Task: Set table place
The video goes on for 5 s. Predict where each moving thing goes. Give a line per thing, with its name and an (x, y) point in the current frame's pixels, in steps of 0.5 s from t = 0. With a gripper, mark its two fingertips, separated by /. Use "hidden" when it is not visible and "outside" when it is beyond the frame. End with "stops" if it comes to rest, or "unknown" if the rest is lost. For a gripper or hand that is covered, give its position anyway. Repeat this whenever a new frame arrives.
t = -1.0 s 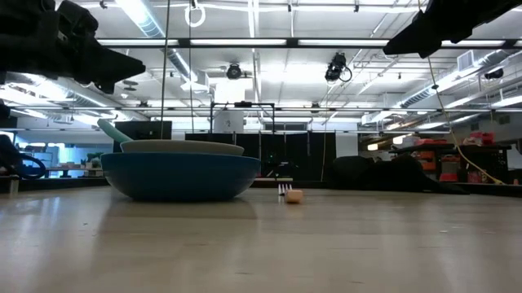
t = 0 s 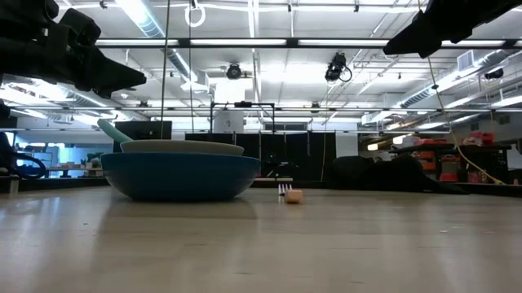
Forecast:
robot's right gripper: (388, 49)/(384, 53) (388, 49)/(384, 53) outside outside outside outside outside outside outside/(420, 6) (416, 41)/(411, 46) (417, 56)/(411, 60)

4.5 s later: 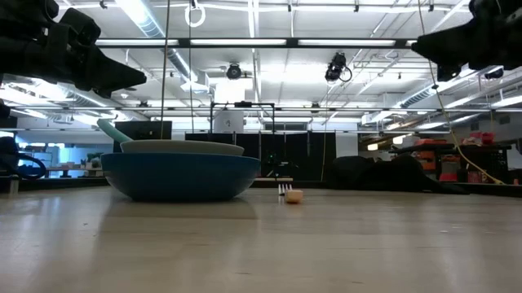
robot's right gripper: (416, 41)/(411, 46) (417, 56)/(411, 60) stops

